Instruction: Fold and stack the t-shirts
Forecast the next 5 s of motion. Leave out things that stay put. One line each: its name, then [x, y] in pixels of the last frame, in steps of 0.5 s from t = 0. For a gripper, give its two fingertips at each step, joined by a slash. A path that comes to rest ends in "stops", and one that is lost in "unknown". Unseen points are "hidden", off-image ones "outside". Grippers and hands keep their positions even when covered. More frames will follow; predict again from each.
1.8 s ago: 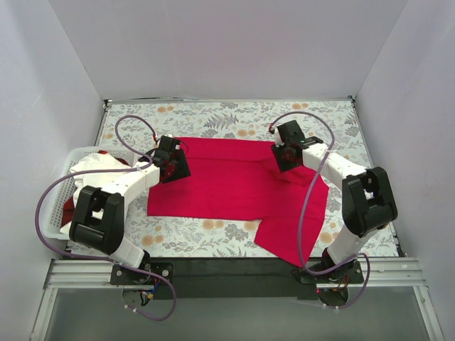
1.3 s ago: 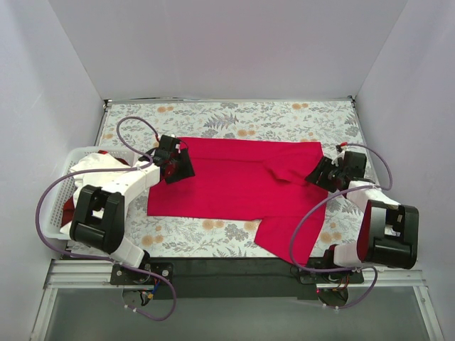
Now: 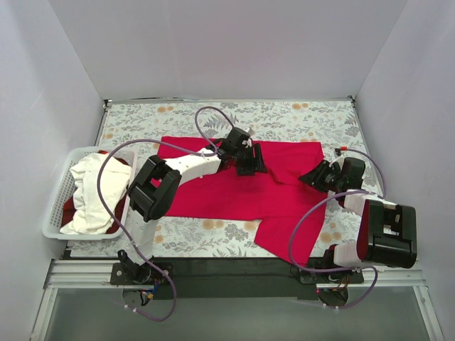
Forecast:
robot's left gripper: [255, 175]/[267, 172] [269, 177]/[277, 176] [275, 174]/[276, 174] [263, 171]/[277, 172] [262, 179]/[274, 178] [258, 178]/[275, 182] [267, 167]/[284, 174] [262, 172]/[277, 180] [262, 171]/[278, 179] [265, 170]/[280, 179] [267, 169]/[282, 178]
robot's right gripper: [300, 177]/[303, 179] [301, 178]/[301, 179] [301, 179]/[301, 179] [301, 179]/[301, 179] [302, 178]/[302, 178] [302, 178]/[302, 178] [302, 178]/[302, 178] [301, 180]/[301, 180] [301, 175]/[301, 175] [302, 166]/[302, 166] [303, 161]/[303, 161]

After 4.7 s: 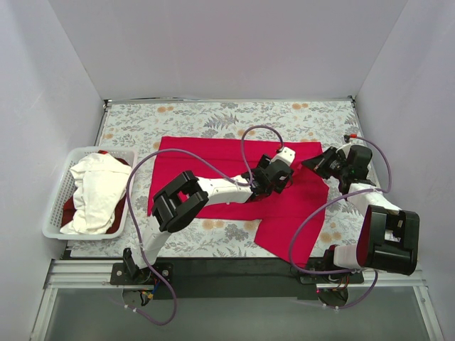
robot's left gripper: [264, 171]/[280, 180] [266, 172]/[281, 180] [265, 167]/[278, 173] [264, 170]/[273, 177] [261, 172]/[271, 183] [255, 173]/[266, 186] [242, 166]/[259, 169] [260, 184]/[269, 183] [263, 177]/[269, 176] stops
robot's right gripper: [303, 161]/[303, 161] [303, 161]/[303, 161] [302, 161]/[302, 161] [304, 165]/[304, 165] [306, 186]/[306, 186] [312, 184]/[316, 187] [309, 179]/[313, 182] [306, 179]/[311, 181] [305, 179]/[310, 181] stops

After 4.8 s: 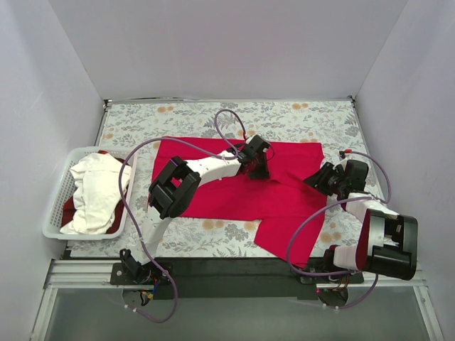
robot's left gripper: [264, 178]/[269, 177] [264, 178]/[269, 177] [266, 180]/[268, 180] [265, 180]/[266, 180] [262, 179]/[263, 179] [264, 174]/[265, 174] [263, 173]/[264, 173] [262, 176]/[264, 175] [240, 166]/[251, 164] [186, 144]/[192, 140] [185, 145]/[191, 141]
robot's right gripper: [305, 180]/[309, 182] [304, 184]/[308, 186] [304, 185]/[307, 186] [309, 183]/[309, 183] [309, 190]/[309, 190] [308, 187]/[308, 187] [308, 187]/[308, 187] [308, 189]/[309, 190] [317, 162]/[321, 165] [314, 148]/[316, 151] [314, 138]/[316, 140]

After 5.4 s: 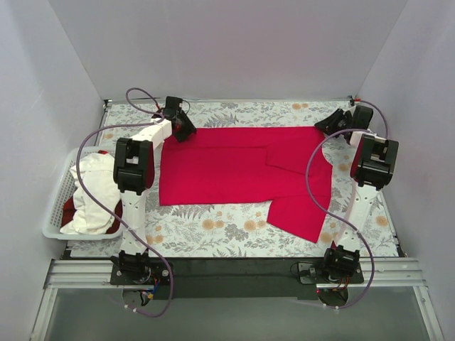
red t-shirt: [251, 173] [251, 172] [251, 172] [251, 172] [251, 172] [251, 172] [251, 172] [251, 172] [251, 173] [251, 169] [251, 160]
robot's left gripper: [187, 139]/[194, 133] [176, 135]/[187, 128] [160, 186]/[173, 178] [158, 201]/[169, 194] [161, 204]/[165, 201] [162, 202]/[164, 201] [162, 202]/[164, 201] [162, 202]/[164, 201] [162, 202]/[164, 201] [164, 192]/[166, 191] [162, 169]/[163, 168]
robot's right gripper: [316, 125]/[318, 127] [323, 122]/[327, 125] [306, 164]/[313, 166] [308, 187]/[316, 189] [312, 190]/[320, 192] [325, 192]/[334, 195] [325, 194]/[332, 198] [326, 191]/[332, 195] [329, 195]/[329, 195] [331, 186]/[331, 186] [332, 170]/[332, 170]

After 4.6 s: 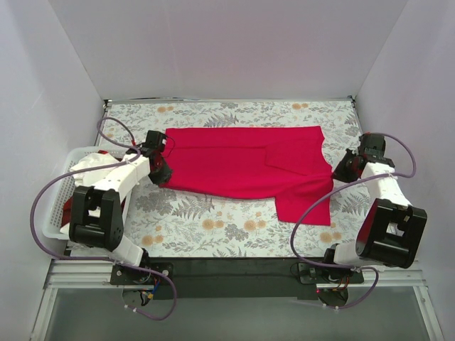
red t-shirt: [252, 168] [251, 158] [250, 156] [250, 155] stops
robot's left gripper: [165, 182]/[166, 181] [162, 167]/[163, 166] [164, 159]/[166, 158] [163, 161]/[164, 160] [162, 161]/[164, 160] [162, 162]/[163, 160] [160, 158]/[162, 157] [160, 161]/[163, 159] [153, 155]/[167, 145] [169, 174]/[186, 167] [171, 175]/[187, 169]
robot's right gripper: [333, 177]/[333, 177] [330, 167]/[330, 167] [328, 162]/[328, 162] [327, 156]/[327, 156] [325, 160]/[325, 160] [323, 159]/[323, 159] [323, 152]/[323, 152] [321, 153]/[324, 154] [320, 142]/[326, 144] [305, 190]/[313, 191] [306, 190]/[307, 190]

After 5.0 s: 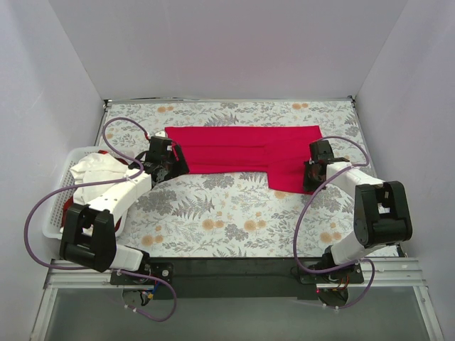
robot's left gripper: [171, 175]/[187, 169] [171, 174]/[187, 169] [171, 179]/[187, 173] [171, 184]/[187, 179] [171, 186]/[187, 181] [168, 177]/[182, 170] [170, 163]/[178, 158] [165, 158]/[171, 154] [160, 160]/[170, 152] [171, 162]/[183, 155] [179, 165]/[191, 160]
robot's right gripper: [306, 190]/[308, 190] [306, 179]/[306, 179] [298, 138]/[298, 138] [293, 123]/[293, 123] [298, 125]/[300, 125] [303, 129]/[310, 131] [303, 156]/[309, 159] [316, 165]/[322, 168] [321, 158]/[326, 161] [299, 145]/[304, 148] [294, 147]/[299, 150]

